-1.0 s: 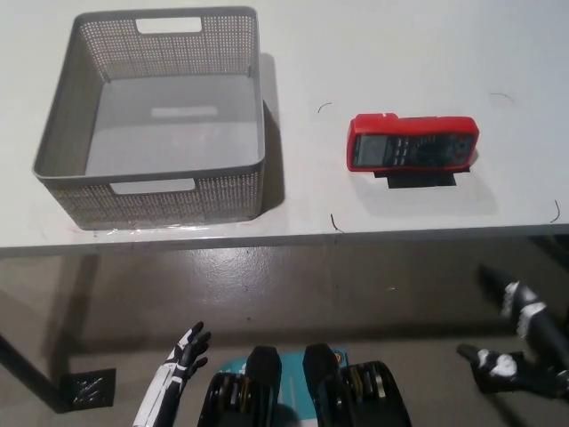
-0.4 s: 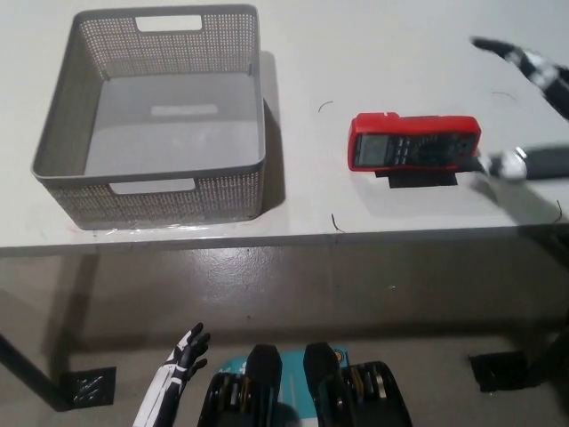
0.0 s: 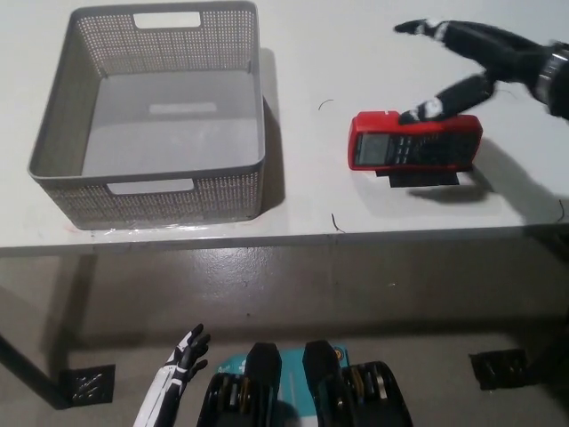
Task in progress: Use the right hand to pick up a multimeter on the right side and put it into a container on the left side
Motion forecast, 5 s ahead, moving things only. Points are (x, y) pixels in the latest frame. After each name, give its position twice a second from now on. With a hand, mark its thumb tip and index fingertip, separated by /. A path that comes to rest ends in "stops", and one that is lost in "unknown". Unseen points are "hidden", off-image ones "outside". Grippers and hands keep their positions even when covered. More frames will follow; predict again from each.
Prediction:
red multimeter: (415, 141) (415, 141) (415, 141) (415, 141) (412, 138) (430, 119) (451, 115) (446, 110) (355, 94) (261, 26) (216, 37)
left robot hand: (206, 362)/(202, 325) (206, 358)/(201, 320) (207, 351)/(203, 315) (211, 347)/(207, 310) (214, 350)/(212, 313) (217, 343)/(215, 306) (218, 340)/(216, 304) (218, 342)/(216, 306) (217, 342)/(215, 305) (216, 343)/(214, 307) (219, 350)/(218, 313)
right robot hand: (399, 119)/(395, 28) (405, 135)/(400, 76) (412, 132)/(408, 70) (415, 162)/(418, 101) (409, 157)/(413, 105) (424, 132)/(440, 91) (447, 113)/(466, 99) (453, 102)/(453, 105) (371, 84)/(354, 83) (280, 5)/(259, 8) (227, 31)/(220, 22)

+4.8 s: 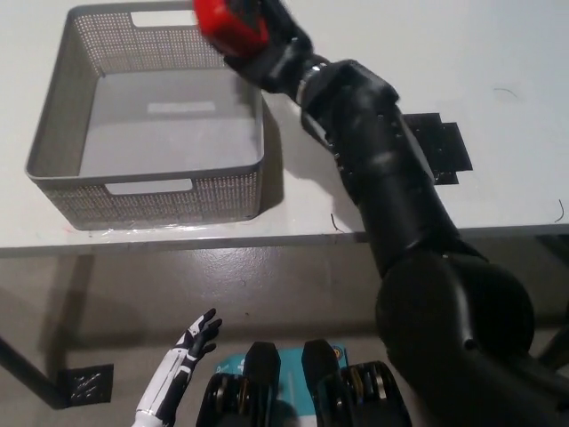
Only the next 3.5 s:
red multimeter: (229, 9) (197, 80) (164, 137) (144, 158) stops
left robot hand: (215, 346)/(214, 310) (225, 355)/(225, 319) (232, 359)/(233, 323) (234, 355)/(235, 319) (233, 358)/(235, 321) (232, 367)/(233, 331) (229, 376)/(232, 341) (228, 383)/(230, 348)
right robot hand: (246, 0)/(229, 0) (197, 77)/(205, 56) (159, 113)/(189, 76) (147, 97)/(187, 56) outside (453, 67)/(434, 29) (510, 250)/(503, 172) (433, 363)/(454, 285)

